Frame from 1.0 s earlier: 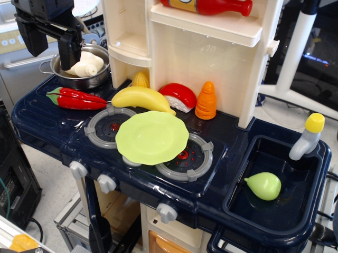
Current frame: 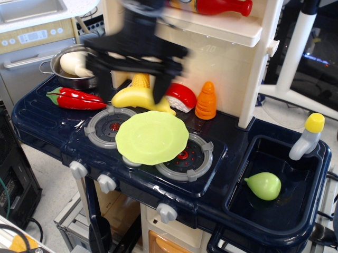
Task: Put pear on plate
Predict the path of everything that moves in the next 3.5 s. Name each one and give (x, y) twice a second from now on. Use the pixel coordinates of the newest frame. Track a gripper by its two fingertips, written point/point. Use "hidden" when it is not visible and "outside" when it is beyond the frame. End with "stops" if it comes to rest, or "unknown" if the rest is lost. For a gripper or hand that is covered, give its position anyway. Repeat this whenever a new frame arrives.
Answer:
green toy pear: (264, 186) (264, 186) (264, 186) (264, 186) (264, 187) (251, 168) (191, 118) (161, 112)
black robot gripper: (106, 100)/(157, 103) (197, 150)/(237, 140) (273, 187)/(306, 170) (261, 196)/(292, 178) (255, 202)/(283, 183) (242, 180)/(265, 164) (176, 127)/(204, 115) (145, 123)/(176, 116)

